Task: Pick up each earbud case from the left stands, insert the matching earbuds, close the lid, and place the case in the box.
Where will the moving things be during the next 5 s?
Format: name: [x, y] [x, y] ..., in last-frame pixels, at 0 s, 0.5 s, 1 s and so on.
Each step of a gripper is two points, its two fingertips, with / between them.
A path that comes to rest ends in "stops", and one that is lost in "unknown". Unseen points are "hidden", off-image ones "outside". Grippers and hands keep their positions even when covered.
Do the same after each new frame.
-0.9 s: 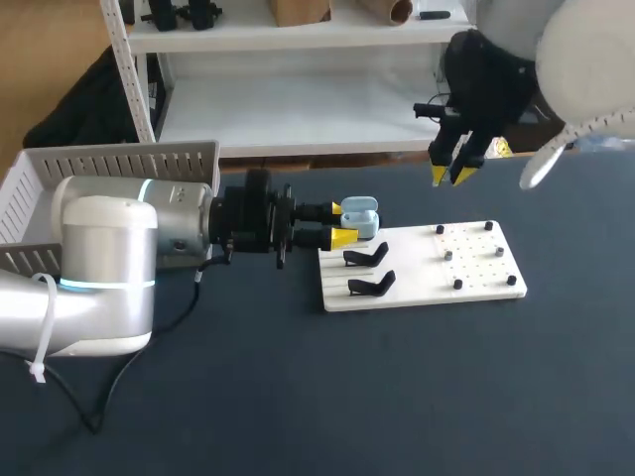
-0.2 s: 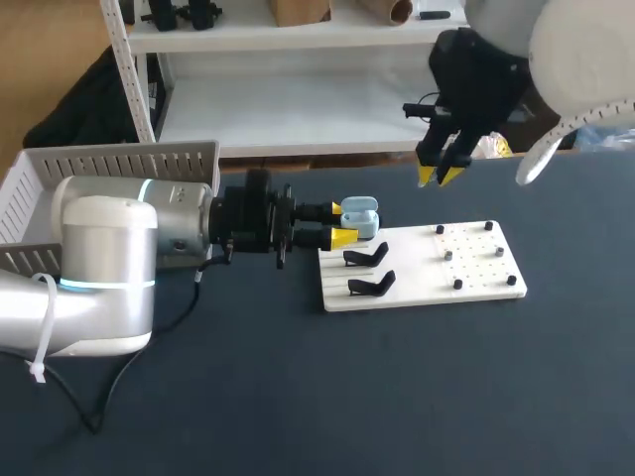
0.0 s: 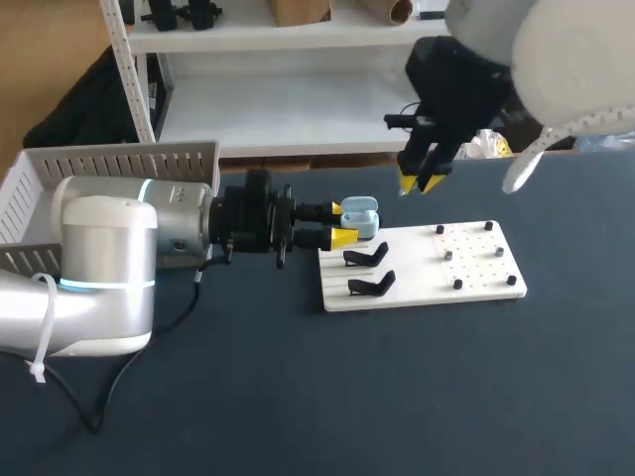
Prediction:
light blue earbud: [415, 187] [376, 202] [365, 205] [358, 209] [356, 213] stops
robot's right gripper: [411, 188]/[422, 187] [372, 202]/[383, 201] [358, 203]/[369, 202] [353, 210]/[365, 208] [351, 213]/[362, 211] [349, 209]/[360, 208] [353, 211]/[364, 210] stops

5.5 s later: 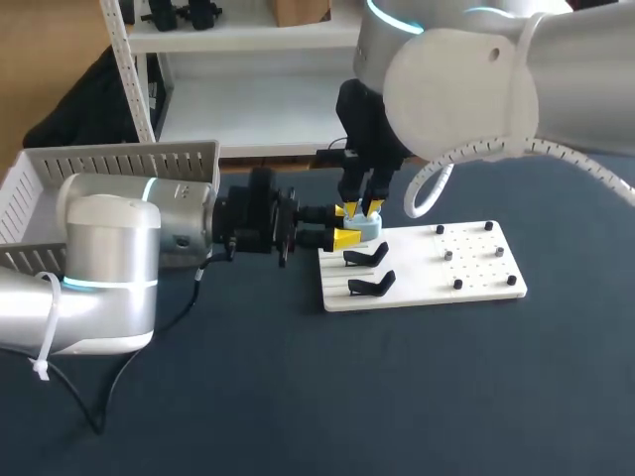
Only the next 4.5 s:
light blue earbud case: [362, 220] [362, 220] [362, 220] [362, 220] [362, 220] [362, 222] [356, 218] [316, 196] [240, 177] [192, 176]
robot's left gripper: [360, 222]/[360, 234] [360, 222]/[360, 234] [360, 222]/[360, 234] [360, 222]/[360, 234] [360, 222]/[360, 234] [360, 222]/[360, 234] [360, 222]/[360, 234] [315, 190]/[316, 202] [233, 177]/[236, 188] [158, 175]/[164, 183]
robot's right gripper: [354, 214]/[365, 213] [354, 216]/[364, 215] [341, 210]/[369, 207] [351, 181]/[410, 182] [361, 191]/[420, 194] [369, 201]/[429, 203] [366, 182]/[426, 188] [392, 154]/[451, 168] [396, 157]/[455, 172] [396, 157]/[455, 172]

